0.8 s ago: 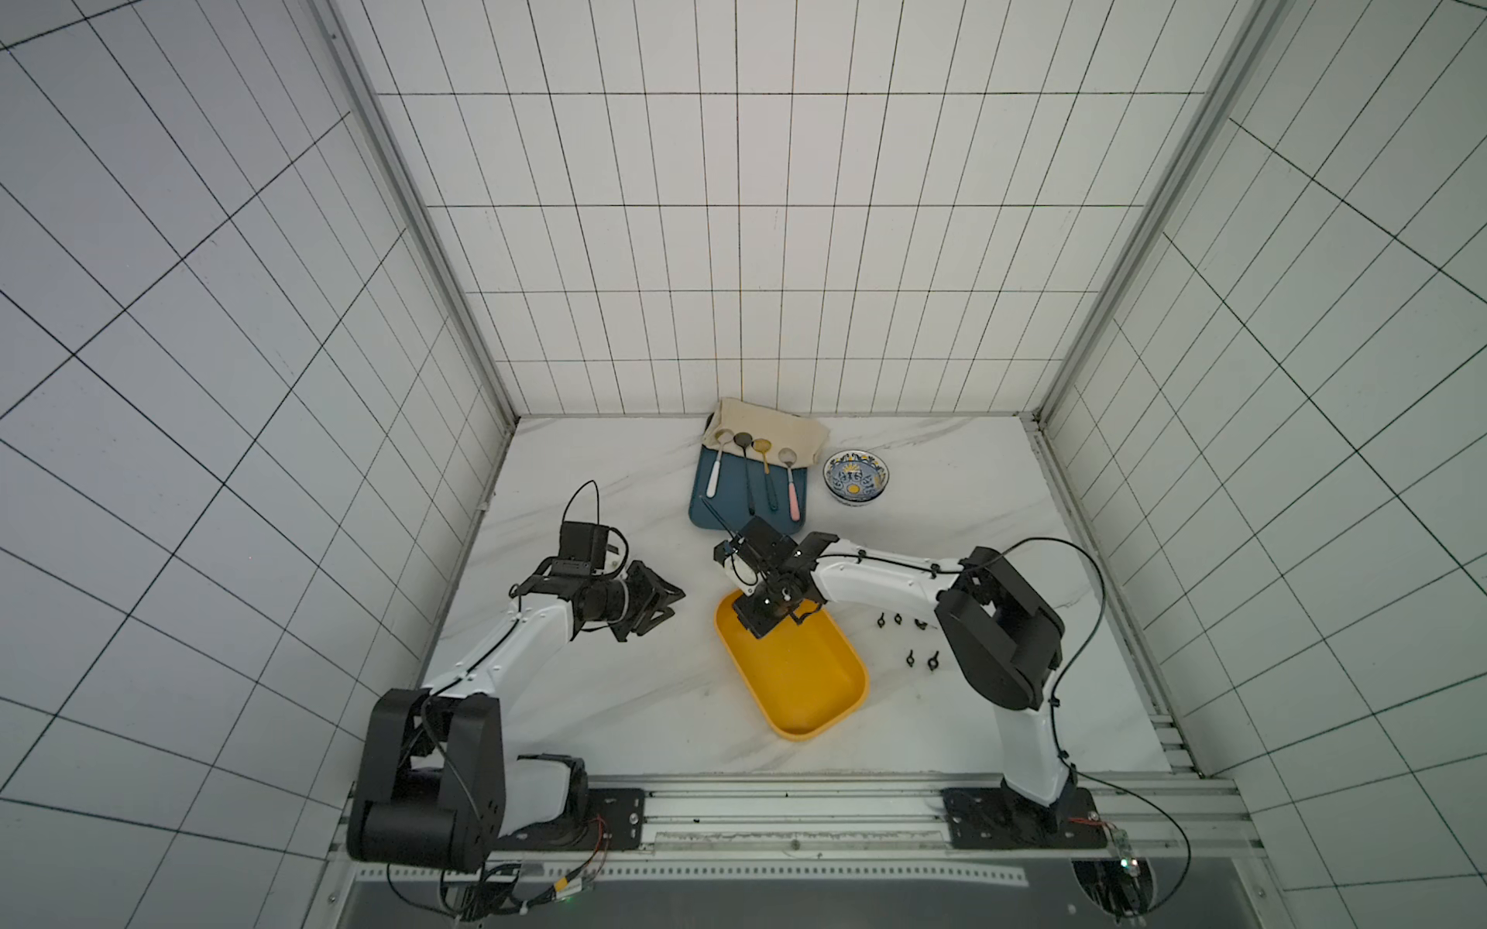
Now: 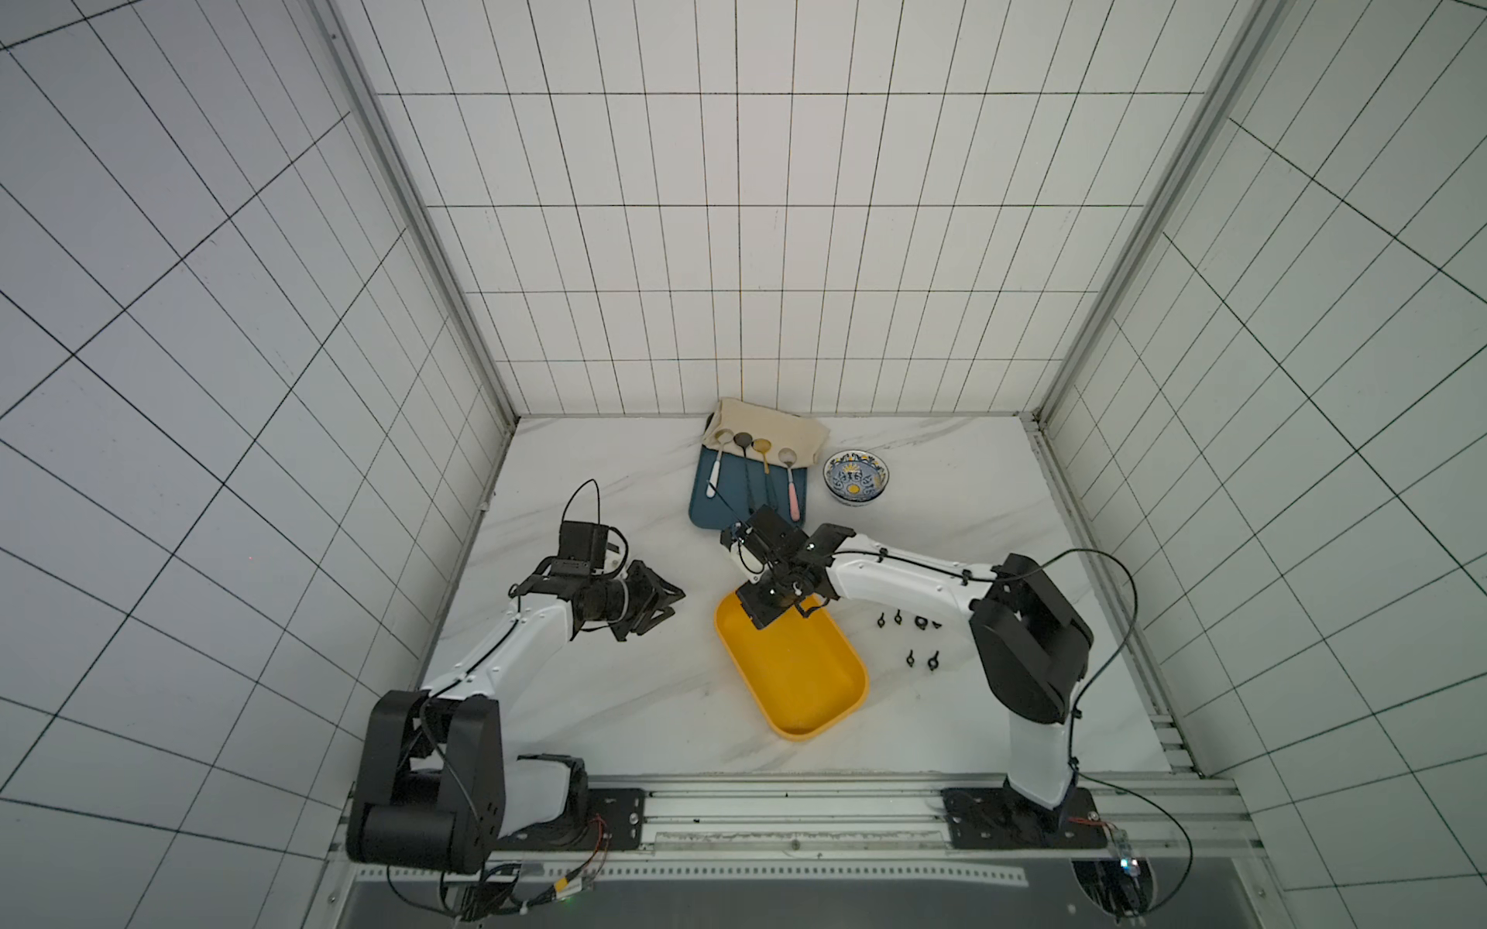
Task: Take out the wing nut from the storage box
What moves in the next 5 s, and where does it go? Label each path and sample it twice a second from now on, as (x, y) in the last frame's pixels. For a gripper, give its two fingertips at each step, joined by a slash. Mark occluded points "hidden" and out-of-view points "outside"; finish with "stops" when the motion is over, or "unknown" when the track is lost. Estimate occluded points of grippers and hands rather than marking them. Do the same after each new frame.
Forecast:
robot's left gripper: (673, 609)/(683, 595) (715, 570)/(729, 561) (859, 610)/(875, 607) (880, 633)/(897, 631) (880, 633)/(897, 631) (876, 636)/(893, 634) (827, 587)/(850, 587) (643, 471)/(713, 469) (505, 508)/(560, 477) (531, 560)/(583, 536) (541, 536)/(593, 517)
robot's right gripper: (749, 608)/(749, 608) (841, 575)/(841, 575) (973, 634)/(973, 634) (960, 646)/(960, 646) (955, 652)/(956, 652) (950, 651)/(957, 654) (939, 610)/(995, 627) (965, 479)/(1032, 496) (988, 495)/(1055, 504) (961, 535)/(1019, 538) (977, 535)/(1034, 545)

